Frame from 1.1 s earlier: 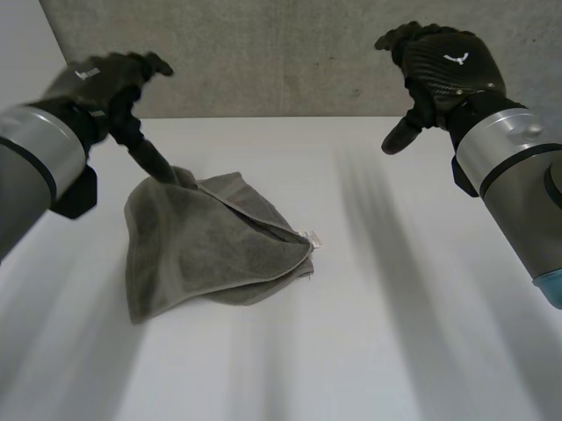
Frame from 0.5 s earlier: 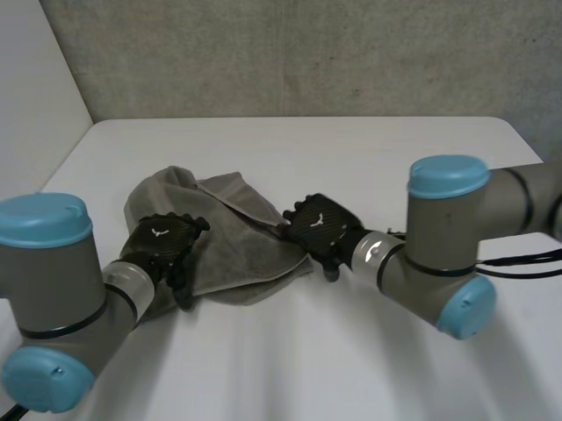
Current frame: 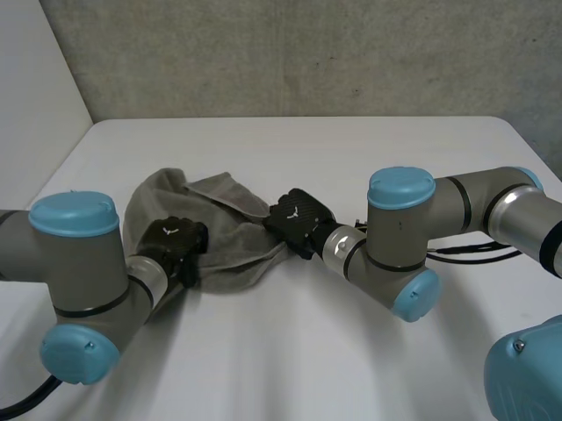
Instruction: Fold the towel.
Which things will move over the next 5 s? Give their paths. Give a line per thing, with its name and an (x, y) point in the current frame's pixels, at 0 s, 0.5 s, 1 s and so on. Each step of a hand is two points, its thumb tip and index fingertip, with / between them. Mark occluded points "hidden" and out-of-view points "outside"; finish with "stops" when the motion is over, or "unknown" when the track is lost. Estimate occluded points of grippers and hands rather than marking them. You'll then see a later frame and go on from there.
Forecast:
gray towel: (202, 237) (285, 140) (329, 251) (345, 272) (350, 275) (356, 281) (362, 287) (341, 228) (301, 125) (272, 133) (265, 194)
left robot hand: (190, 284)/(203, 251) (193, 127)/(203, 90) (212, 246)/(220, 193) (217, 280)/(229, 205) (233, 267)/(246, 201) (246, 265)/(261, 218) (260, 264)/(275, 235) outside outside (186, 171)/(191, 147) (188, 201)/(193, 169)
right robot hand: (291, 248)/(266, 225) (369, 66)/(347, 33) (389, 222)/(344, 164) (430, 265)/(392, 198) (446, 271)/(413, 216) (442, 273)/(410, 230) (438, 275)/(406, 244) outside outside (358, 167)/(332, 143) (364, 214)/(338, 191)

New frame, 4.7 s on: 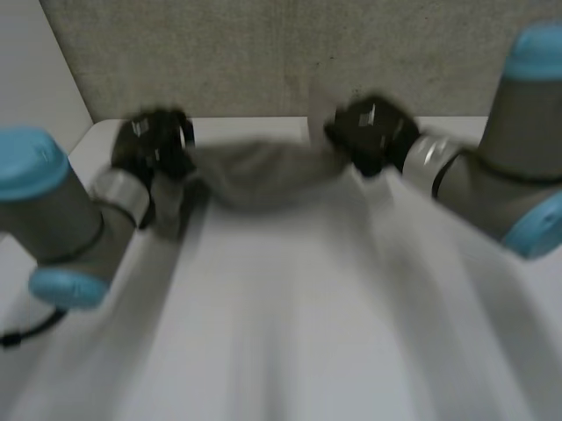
gray towel: (263, 167) (266, 213) (268, 239) (268, 242) (268, 245) (264, 249) (260, 254) stops
left robot hand: (186, 171)/(191, 147) (189, 222)/(195, 184) (192, 240)/(203, 203) (177, 261)/(187, 215) (161, 283)/(171, 227) (144, 302)/(157, 243) (131, 298)/(144, 264) (125, 312)/(141, 276) (124, 318)/(145, 275) (118, 324)/(147, 266) (97, 305)/(117, 273)
right robot hand: (358, 167)/(332, 143) (367, 246)/(343, 222) (375, 290)/(353, 266) (375, 293)/(353, 269) stops

